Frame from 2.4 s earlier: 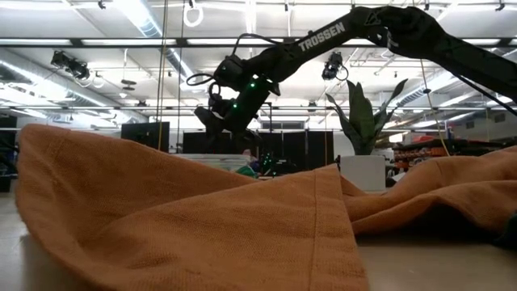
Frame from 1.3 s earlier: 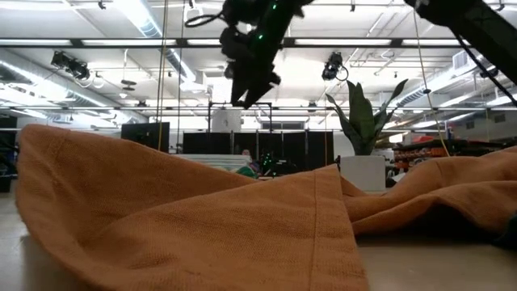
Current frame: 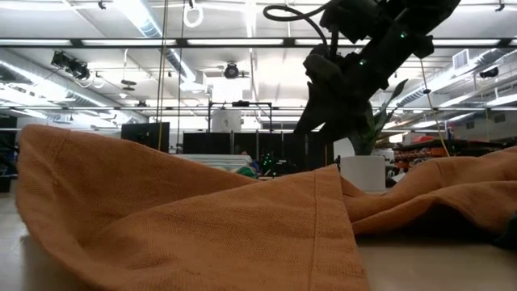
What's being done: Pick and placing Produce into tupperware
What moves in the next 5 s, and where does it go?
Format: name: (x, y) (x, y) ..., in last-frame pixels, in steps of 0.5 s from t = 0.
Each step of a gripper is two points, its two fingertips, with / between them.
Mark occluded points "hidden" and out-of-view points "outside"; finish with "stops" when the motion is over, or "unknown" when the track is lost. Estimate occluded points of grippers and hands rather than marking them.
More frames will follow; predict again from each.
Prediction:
robot's right gripper: (296, 137)/(308, 147) (278, 139)/(287, 145) (246, 159)/(262, 159) (236, 165)/(256, 161) (241, 167)/(262, 163) (240, 167)/(261, 166) (236, 162)/(259, 164) (234, 177)/(258, 177) (222, 180)/(245, 180) (228, 185)/(246, 184) (229, 184)/(245, 184)

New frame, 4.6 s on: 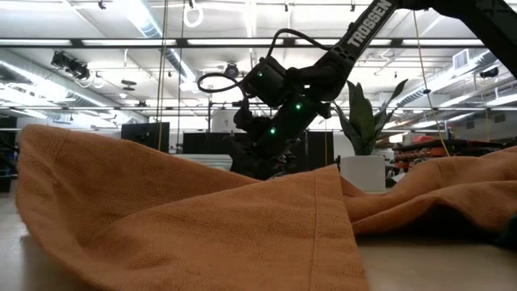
green toy vegetable: hidden hidden hidden (203, 135) (206, 115) (204, 113) (198, 148) (212, 150) (212, 153) (212, 156) (212, 162)
robot's right gripper: (228, 184)/(246, 184) (229, 184)/(244, 184) (215, 173)/(230, 175) (185, 124)/(200, 127) (199, 119)/(212, 122) (196, 115)/(209, 117) (194, 142)/(207, 141) (204, 150)/(216, 149) (206, 152)/(218, 152) (205, 155)/(217, 156) (203, 155)/(217, 157)

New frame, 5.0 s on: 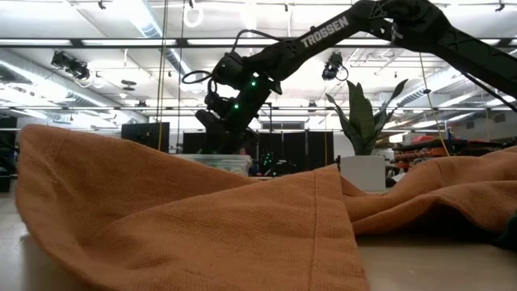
robot's left gripper: outside outside outside outside outside outside (225, 14)/(237, 2) (227, 17)/(239, 5) (227, 16)/(240, 3) (227, 16)/(240, 3) (228, 21)/(241, 9)
robot's right gripper: (203, 155)/(217, 157) (204, 142)/(217, 144) (243, 95)/(249, 101) (279, 27)/(279, 32) (346, 0)/(345, 4) outside outside outside (414, 6)/(414, 6) (415, 15)/(415, 15) (429, 5)/(429, 5)

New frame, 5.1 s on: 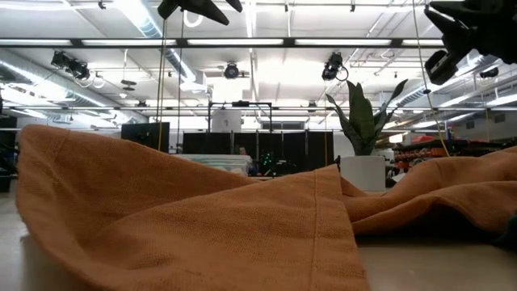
robot's left gripper: (228, 22)/(241, 10) (228, 22)/(241, 10) (228, 22)/(241, 10) (213, 5)/outside outside outside outside (148, 24)/(146, 14) (153, 41)/(152, 39) (139, 18)/(139, 17) (133, 29)/(133, 28)
robot's right gripper: (428, 9)/(428, 9) (411, 58)/(411, 58) (409, 77)/(409, 77) stops

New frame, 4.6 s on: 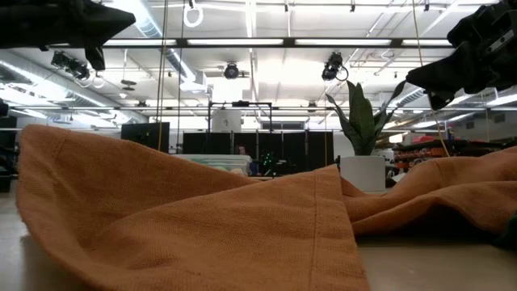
robot's left gripper: (136, 18)/(136, 16) (134, 32)/(134, 30) (134, 32)/(134, 31) (137, 43)/(137, 42) (139, 62)/(139, 61) (139, 72)/(138, 72) stops

